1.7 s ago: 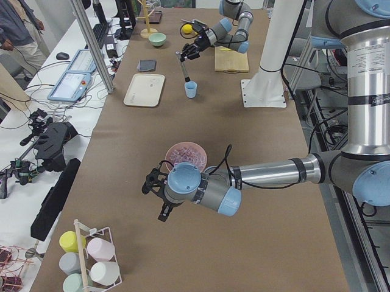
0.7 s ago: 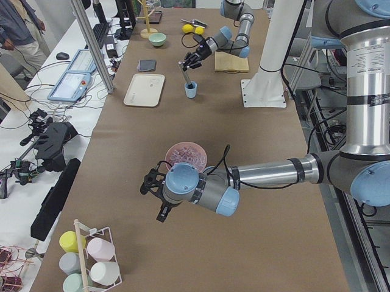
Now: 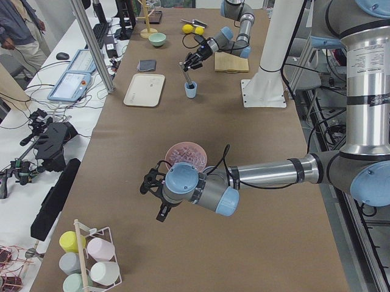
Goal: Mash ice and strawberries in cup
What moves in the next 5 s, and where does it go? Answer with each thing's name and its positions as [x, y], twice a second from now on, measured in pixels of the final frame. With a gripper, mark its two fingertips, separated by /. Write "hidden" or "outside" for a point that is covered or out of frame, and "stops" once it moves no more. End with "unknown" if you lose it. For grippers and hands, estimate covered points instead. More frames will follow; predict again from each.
metal muddler with black tip: [186, 77] [179, 67] [172, 58] [171, 51] [175, 47] [179, 43] [180, 42] [179, 42] [180, 42] [182, 45] [184, 47]
robot's left gripper: [162, 215]/[172, 194] [160, 212]/[171, 192] [160, 207]/[171, 187] [159, 198]/[171, 178] [160, 196]/[172, 176] [160, 195]/[173, 176] [155, 189]/[169, 170] [146, 181]/[161, 163] [142, 177]/[158, 160] stops
robot's right gripper: [182, 72]/[180, 70] [174, 63]/[171, 61] [164, 53]/[162, 51] [161, 42]/[160, 41] [164, 38]/[163, 37] [169, 39]/[168, 39] [173, 47]/[172, 46] [171, 44]/[171, 43] [172, 43]/[172, 42] [175, 45]/[174, 44] [176, 49]/[176, 48]

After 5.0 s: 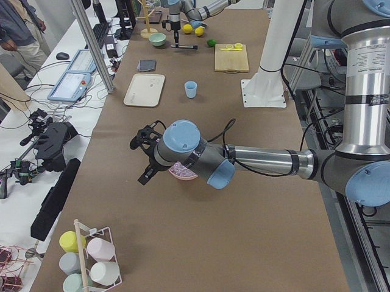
robot's left gripper: [143, 179]/[159, 162] [143, 180]/[159, 163] [146, 185]/[160, 167] [151, 194]/[163, 174] [150, 187]/[160, 166] [141, 168]/[149, 146] [136, 175]/[142, 152] [139, 189]/[144, 166] [128, 210]/[134, 187] [126, 209]/[132, 187] [126, 206]/[132, 184]
robot's right gripper: [177, 49]/[176, 48] [177, 48]/[176, 46] [171, 35]/[171, 32] [170, 18]/[170, 15] outside outside outside [180, 1]/outside [180, 3]/outside [179, 7]/[177, 2] [178, 11]/[176, 6]

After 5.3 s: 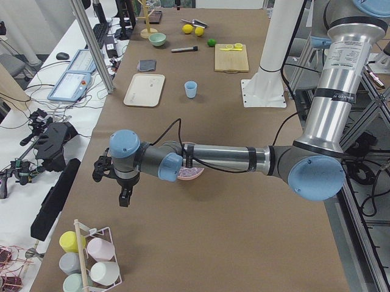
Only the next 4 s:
robot's left gripper: [127, 203]/[133, 182] [130, 203]/[135, 182] [136, 207]/[141, 186] [140, 204]/[144, 183] [138, 203]/[142, 182] [133, 196]/[137, 175] [132, 193]/[136, 173] [131, 190]/[135, 170] [129, 187]/[133, 167]

